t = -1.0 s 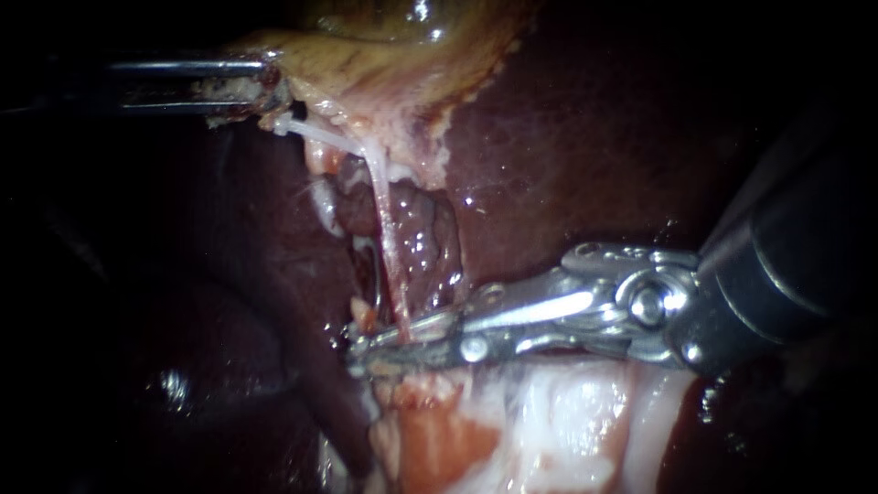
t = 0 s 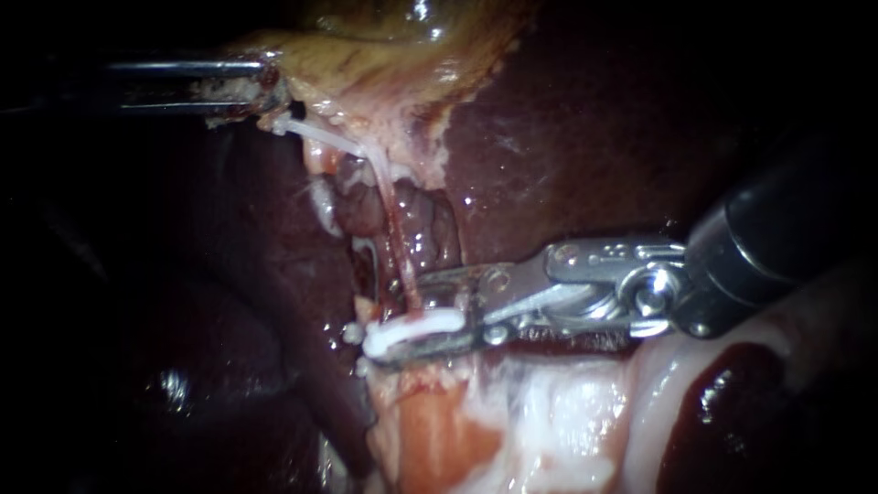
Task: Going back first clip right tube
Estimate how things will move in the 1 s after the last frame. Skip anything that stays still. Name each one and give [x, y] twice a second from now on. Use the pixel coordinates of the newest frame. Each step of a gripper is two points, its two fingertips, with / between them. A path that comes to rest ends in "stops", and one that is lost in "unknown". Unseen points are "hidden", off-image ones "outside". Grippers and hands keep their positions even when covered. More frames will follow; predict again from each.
left gripper: [277, 69]/[285, 99] [277, 69]/[285, 99] [292, 81]/[299, 111]
right gripper: [386, 294]/[373, 362] [463, 257]/[458, 341] [512, 240]/[511, 330]

